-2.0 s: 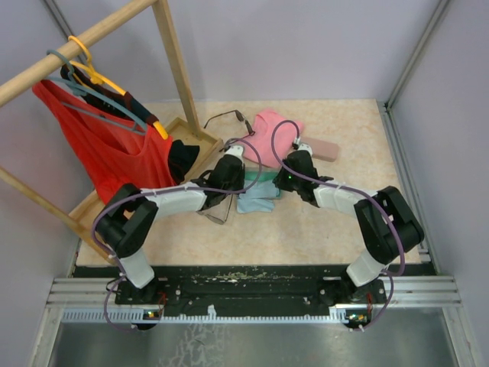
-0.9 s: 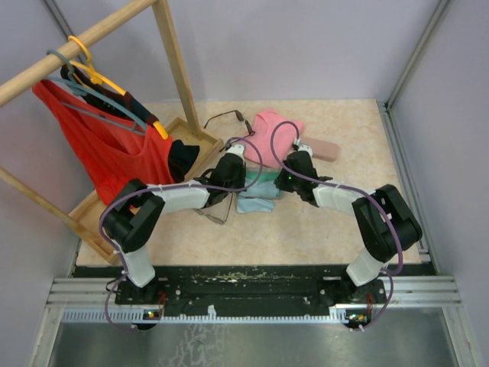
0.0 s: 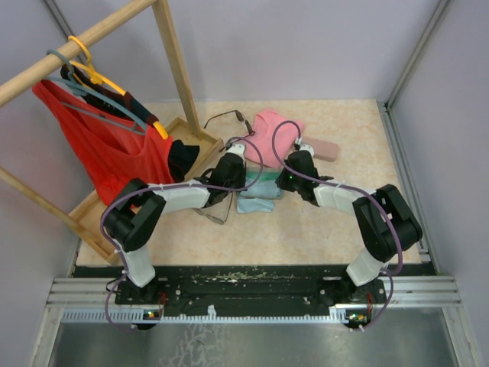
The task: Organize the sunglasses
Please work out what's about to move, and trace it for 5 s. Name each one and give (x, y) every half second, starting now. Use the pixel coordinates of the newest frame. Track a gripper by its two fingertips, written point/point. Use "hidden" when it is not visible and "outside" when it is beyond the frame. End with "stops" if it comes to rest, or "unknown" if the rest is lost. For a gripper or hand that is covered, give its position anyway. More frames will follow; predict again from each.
robot's left gripper: (244, 179)/(244, 179) (242, 179)/(245, 180) (235, 179)/(243, 180) (238, 181)/(239, 181) (248, 186)/(248, 186) (235, 184)/(236, 184) (214, 185)/(218, 184) (198, 186)/(205, 185) (191, 187)/(199, 186) stops
robot's right gripper: (277, 181)/(278, 181) (276, 180)/(279, 181) (276, 180)/(280, 181) (277, 177)/(278, 177) (271, 182)/(271, 182) (271, 183)/(272, 183) (282, 186)/(288, 188) (280, 192)/(294, 194) (231, 200)/(246, 200) (225, 209)/(236, 210) (224, 217)/(230, 217)

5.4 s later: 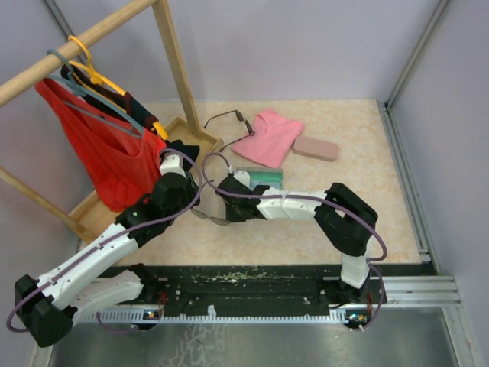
grey wire-frame sunglasses: (212, 210) (224, 217) (236, 223) (248, 230) (248, 230) (248, 230) (247, 230) (245, 231) (243, 231) (244, 229) (255, 223)
robot's right gripper: (230, 219)/(230, 219) (252, 218)/(252, 218) (267, 222)/(271, 219) (268, 206)/(278, 200) (259, 220)/(273, 223) (248, 232)/(260, 238) (251, 232)/(259, 237) (250, 232)/(256, 235) (251, 232)/(254, 234) (254, 234)/(255, 234) (258, 230)/(258, 230)

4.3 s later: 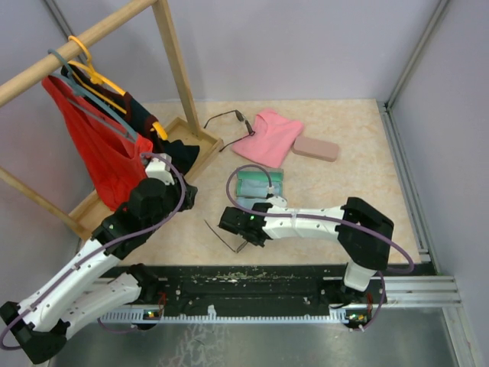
grey wire-frame sunglasses: (240, 231) (251, 225) (263, 219) (266, 211) (263, 206) (259, 206) (256, 208) (266, 203) (266, 196) (267, 194) (282, 181)
robot's left gripper: (183, 188)/(195, 188) (182, 188)/(195, 188) (183, 187)/(196, 187) (201, 187)/(214, 190) (222, 195)/(233, 199) (241, 197)/(252, 202) (245, 196)/(256, 201) (234, 184)/(247, 189) (242, 182)/(254, 187) (243, 183)/(255, 189) (232, 174)/(245, 179)
robot's right gripper: (254, 234)/(254, 234) (256, 231)/(256, 232) (270, 218)/(270, 218) (276, 208)/(276, 208) (273, 192)/(274, 192) (266, 197)/(266, 197) (262, 199)/(262, 198) (279, 196)/(279, 196) (274, 190)/(275, 190) (268, 190)/(268, 190) (295, 177)/(296, 177)

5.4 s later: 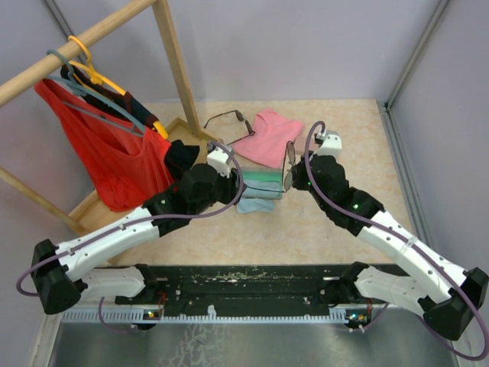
grey wire-frame sunglasses: (286, 170) (289, 171) (302, 158) (287, 163) (274, 174) (270, 178) (290, 183) (298, 196) (303, 199) stops
robot's left gripper: (234, 181)/(246, 186) (238, 180)/(250, 185) (241, 180)/(251, 185) (249, 177)/(259, 181) (254, 173)/(264, 178) (255, 174)/(265, 179) (239, 163)/(253, 169) (242, 154)/(256, 165) (256, 139)/(263, 154) (259, 156)/(263, 170) (261, 162)/(264, 174)
robot's right gripper: (293, 167)/(293, 167) (295, 170)/(295, 170) (310, 158)/(310, 158) (293, 163)/(293, 163) (279, 175)/(279, 175) (274, 179)/(275, 179) (295, 183)/(296, 183) (302, 197)/(303, 197) (307, 198)/(308, 198) stops

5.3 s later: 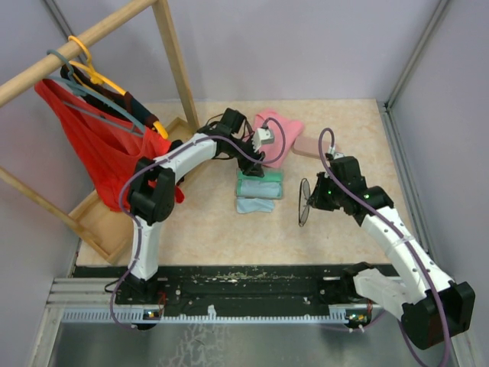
grey wire-frame sunglasses: (304, 202) (304, 202) (304, 202) (304, 201) (302, 198) (301, 196) (289, 192) (271, 186) (259, 184) (250, 183) (247, 185)
open green glasses case: (259, 183) (259, 183) (258, 187) (252, 186) (243, 185) (239, 187) stops
larger light blue cleaning cloth: (260, 189) (260, 189) (260, 192) (256, 191) (248, 188) (244, 187) stops
robot's left gripper: (261, 166)/(264, 176) (262, 170)/(263, 176) (260, 177)/(260, 180) (251, 171)/(253, 174) (231, 174)/(235, 175) (229, 177)/(233, 176) (227, 180)/(235, 179) (223, 185)/(233, 183) stops
robot's right gripper: (309, 201)/(309, 201) (309, 201)/(309, 201) (309, 202)/(309, 202) (309, 201)/(309, 201) (307, 197)/(307, 197) (306, 196)/(307, 196) (298, 192)/(299, 192) (273, 186)/(274, 186) (257, 183)/(258, 183) (253, 184)/(253, 184) (250, 187)/(251, 187)

